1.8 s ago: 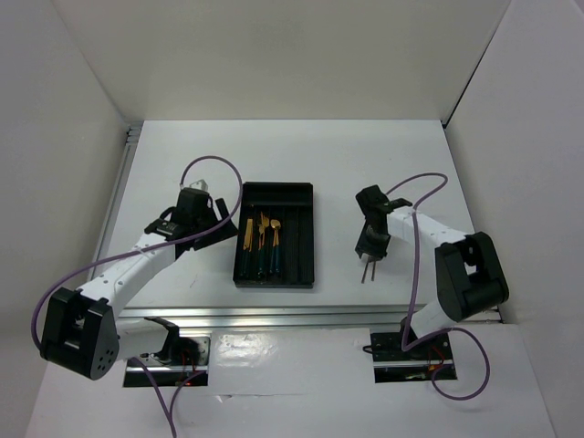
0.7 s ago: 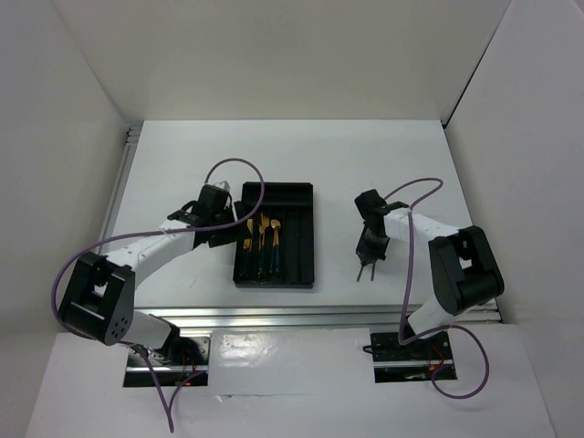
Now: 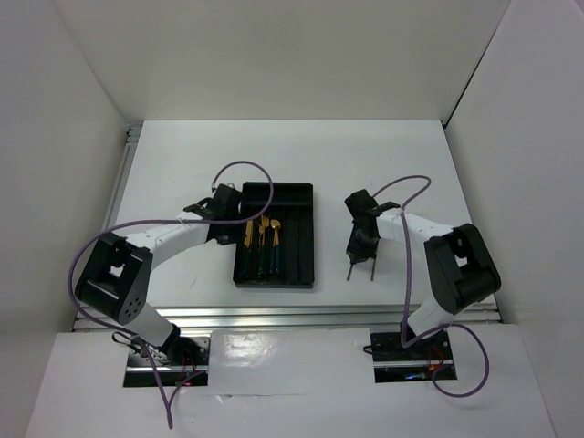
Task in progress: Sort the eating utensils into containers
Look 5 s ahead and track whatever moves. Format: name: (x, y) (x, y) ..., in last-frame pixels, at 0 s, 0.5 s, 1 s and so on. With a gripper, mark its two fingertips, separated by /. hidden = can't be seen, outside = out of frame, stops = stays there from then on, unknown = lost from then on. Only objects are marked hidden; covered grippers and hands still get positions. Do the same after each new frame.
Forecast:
thin metal chopstick: (358, 245) (327, 209) (303, 220) (292, 231) (289, 238) (290, 242) stops
robot's right gripper: (354, 261)/(354, 261) (326, 225)/(326, 225) (301, 242)/(301, 242) (294, 245)/(294, 245) (291, 254)/(291, 254) (291, 255)/(291, 255) (290, 259)/(290, 259) (287, 258)/(294, 259) (295, 233)/(308, 234) (366, 250)/(377, 254) (371, 257)/(382, 262)

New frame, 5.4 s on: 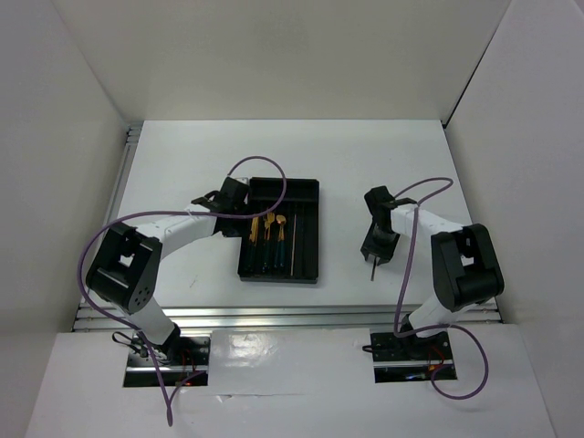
thin metal chopstick: (378, 245) (355, 227) (332, 208) (304, 214) (300, 227) (299, 235) (298, 243) stops
robot's right gripper: (368, 259)/(379, 263) (369, 260)/(369, 260) (331, 225)/(331, 225) (304, 232)/(304, 232) (299, 242)/(299, 242) (296, 254)/(296, 254) (297, 260)/(298, 260) (287, 254)/(300, 256) (299, 233)/(313, 235) (325, 206)/(342, 209) (336, 200)/(353, 204)

